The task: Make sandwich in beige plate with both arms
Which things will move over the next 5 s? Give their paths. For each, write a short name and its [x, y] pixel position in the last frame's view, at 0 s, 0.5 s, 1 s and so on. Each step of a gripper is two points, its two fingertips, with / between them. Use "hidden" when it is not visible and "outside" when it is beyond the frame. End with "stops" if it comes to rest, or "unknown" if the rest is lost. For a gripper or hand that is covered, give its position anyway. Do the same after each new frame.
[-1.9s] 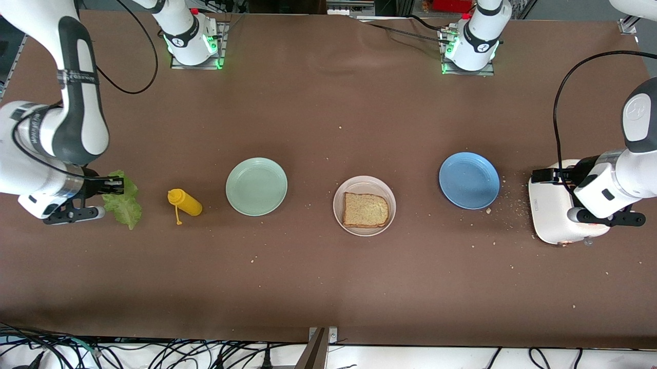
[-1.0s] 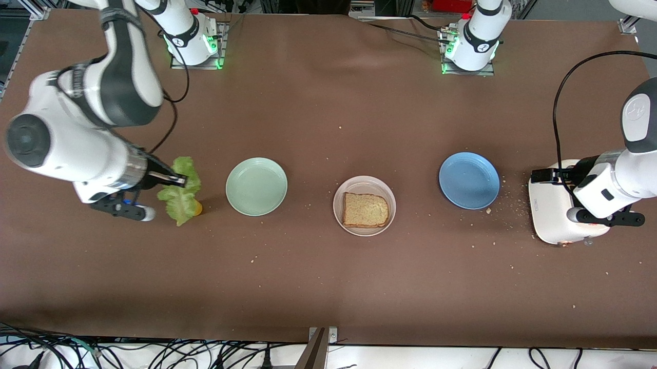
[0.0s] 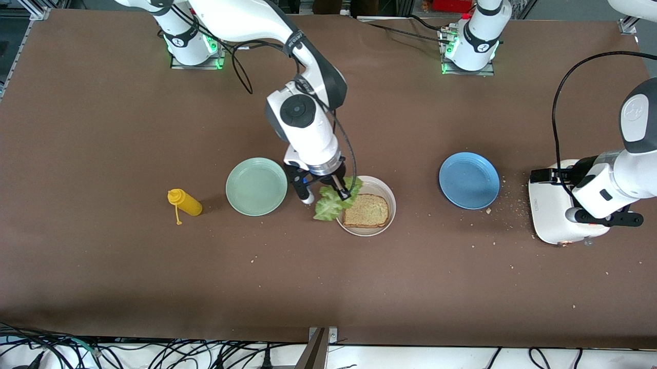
green lettuce leaf: [337, 199] [352, 202] [367, 205] stops
slice of toast: hidden hidden hidden hidden [595, 184] [599, 184] [605, 184] [610, 184] [607, 183] [530, 186] [415, 201]
robot's left gripper: [532, 178]/[569, 181] [532, 178]/[569, 181] [533, 178]/[570, 181] [545, 179]/[582, 180] [596, 181]/[630, 183] [592, 188]/[621, 189] [612, 183]/[623, 183] [636, 177]/[639, 177] [636, 176]/[638, 176] [556, 176]/[558, 176] [430, 200]/[431, 201]
robot's right gripper: [340, 193]/[341, 194] [360, 212]/[361, 213] [375, 203]/[375, 204] [371, 205]/[371, 205] [366, 204]/[366, 205] [363, 196]/[368, 211] [352, 195]/[358, 213] [304, 189]/[316, 207] [239, 185]/[259, 200] [162, 191]/[189, 195] [111, 197]/[142, 194]

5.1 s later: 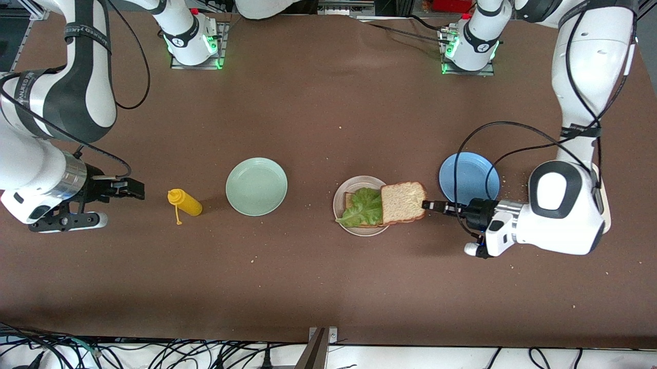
slice of toast: [403, 203] [367, 210] [359, 209] stops
robot's left gripper: [423, 203]/[424, 203] [380, 211]/[381, 211] [376, 208]/[377, 208] [385, 211]/[398, 211] [437, 213]/[458, 214] [504, 190]/[534, 193] [535, 166]/[569, 169] [548, 144]/[589, 147] [572, 135]/[615, 133] [570, 131]/[614, 130] [567, 126]/[609, 124]
robot's right gripper: [109, 198]/[141, 195] [98, 183]/[134, 179] [120, 181]/[155, 176] stops

